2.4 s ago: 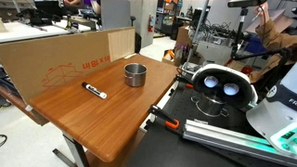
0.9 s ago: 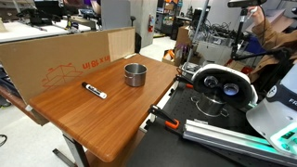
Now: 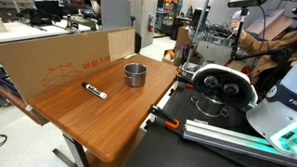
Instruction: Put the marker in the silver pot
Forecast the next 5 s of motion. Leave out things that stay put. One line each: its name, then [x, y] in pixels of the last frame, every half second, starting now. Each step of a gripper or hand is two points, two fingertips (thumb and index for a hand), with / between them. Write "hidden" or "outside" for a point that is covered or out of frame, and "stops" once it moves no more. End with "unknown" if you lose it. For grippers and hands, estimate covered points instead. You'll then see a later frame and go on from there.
black and white marker: [94, 90] [94, 90] [94, 90] [94, 90] [94, 90] [94, 90] [94, 90] [94, 90] [93, 88] [92, 87] [92, 81]
human hand: [236, 22]/[231, 19] [232, 33]/[227, 33] [231, 44]/[225, 44] [234, 51]/[228, 52] [236, 59]/[230, 59] [238, 65]/[231, 65] [239, 68]/[232, 67] [241, 66]/[234, 66] [243, 61]/[235, 61] [245, 56]/[237, 56] [248, 48]/[241, 48]
gripper: outside [129, 10]/[111, 9] [113, 30]/[93, 33] [109, 52]/[89, 58] [108, 67]/[88, 76] [105, 76]/[85, 88] [106, 78]/[88, 91] [102, 85]/[89, 97] [100, 86]/[95, 90] [97, 86]/[93, 90] [90, 81]/[85, 85]

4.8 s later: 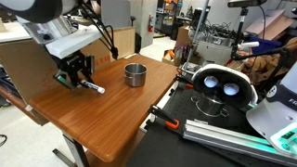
black and white marker: [91, 86] [94, 75] [100, 64] [113, 57] [123, 55] [128, 55] [130, 57] [131, 63] [130, 68] [130, 69] [132, 70]
human hand: [246, 52]/[239, 52] [251, 42]/[244, 42] [256, 36]/[250, 36] [260, 36]/[254, 35] [259, 37]/[253, 36] [256, 42]/[250, 41] [253, 48]/[247, 47] [252, 55]/[246, 54] [253, 57]/[246, 56] [254, 55]/[247, 54] [254, 51]/[247, 50]
gripper: [92, 84]/[88, 88] [91, 73]/[86, 78] [97, 59]/[92, 62] [112, 55]/[107, 58] [121, 51]/[117, 53] [125, 50]/[121, 53] [129, 54]/[125, 57] [128, 57]/[124, 59] [127, 64]/[123, 66] [131, 62]/[120, 71] [131, 61]/[117, 72]

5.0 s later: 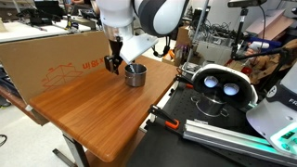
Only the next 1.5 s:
human hand: [254, 51]/[247, 50] [259, 37]/[254, 36] [259, 31]/[253, 29] [256, 33]/[249, 31]
gripper: [131, 61]/[117, 72] [128, 58]/[113, 70] [133, 44]/[115, 53] [137, 41]/[119, 49]

